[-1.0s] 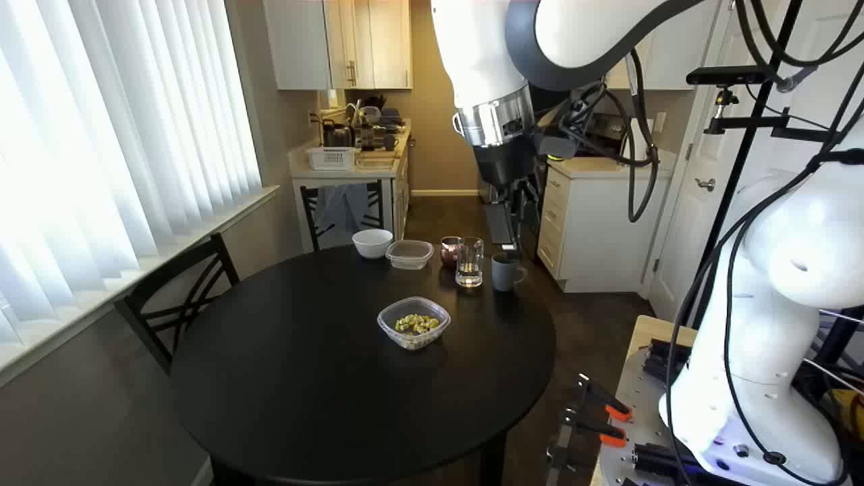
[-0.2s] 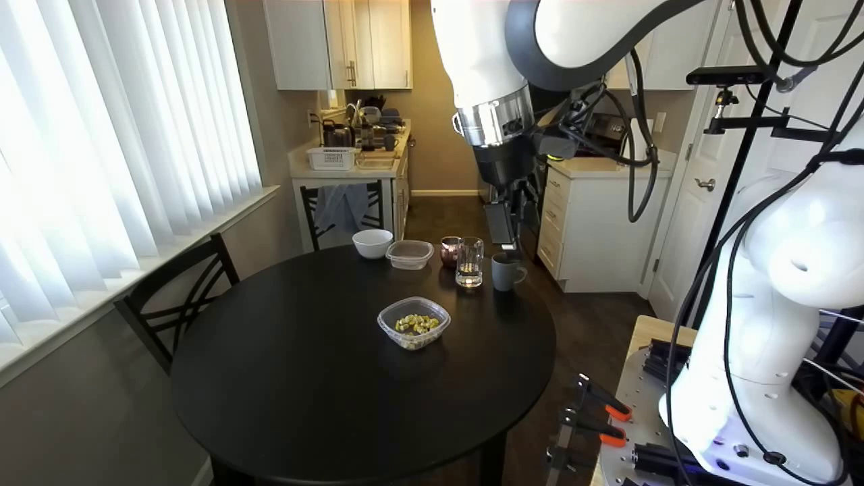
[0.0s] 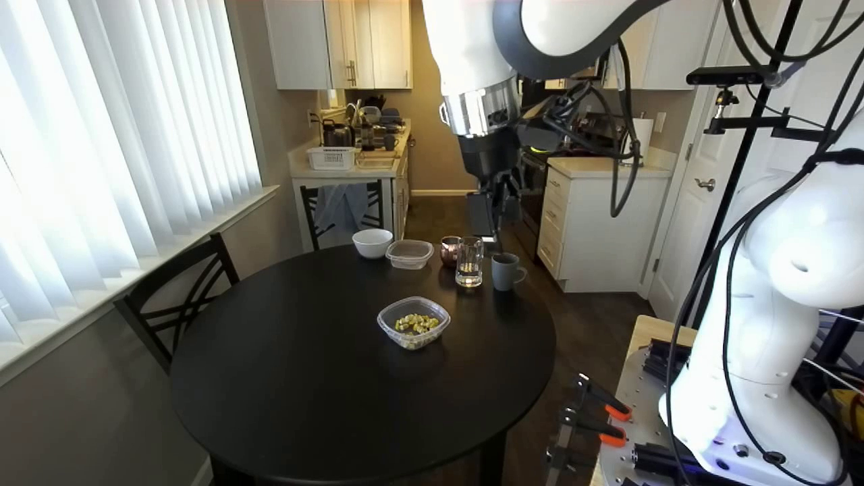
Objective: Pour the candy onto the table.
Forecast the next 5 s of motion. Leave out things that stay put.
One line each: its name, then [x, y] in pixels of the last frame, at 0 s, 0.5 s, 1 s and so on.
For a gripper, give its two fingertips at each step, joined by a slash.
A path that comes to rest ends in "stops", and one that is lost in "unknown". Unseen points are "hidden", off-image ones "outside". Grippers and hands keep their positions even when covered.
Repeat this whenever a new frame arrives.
gripper: [518, 222]/[500, 253] [401, 217]/[373, 243] [395, 219]/[369, 244] [392, 269]/[365, 292] [390, 273]/[364, 296] [389, 284]/[364, 309] [397, 299]/[373, 322] [410, 305]/[386, 326] [415, 317]/[393, 340] [413, 316]/[391, 338] [403, 323]/[381, 345]

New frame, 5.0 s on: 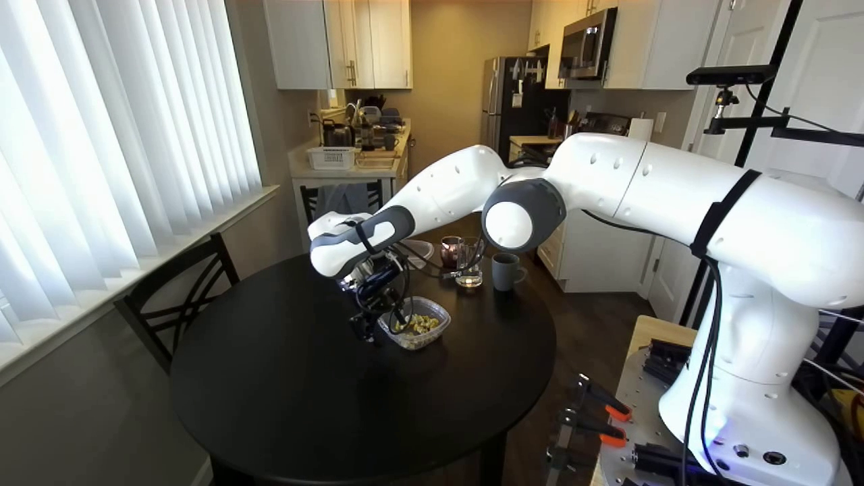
clear plastic container: [413, 323] [412, 323] [405, 322] [380, 321] [354, 317] [366, 315] [390, 316] [388, 317] [390, 308] stops
pile of gold-wrapped candies: [416, 328] [415, 328] [407, 326] [381, 327] [354, 326] [368, 327] [394, 336] [392, 347] [393, 361] [395, 367] [396, 371]
gripper: [403, 323]/[381, 345] [394, 329]/[378, 345] [388, 333]/[383, 338] [366, 328]/[364, 329] [334, 314]/[333, 315] [350, 303]/[349, 303] [374, 301]/[372, 300] [365, 295]/[363, 293] [366, 286]/[364, 285] [368, 271]/[365, 269] [369, 271]/[366, 269]

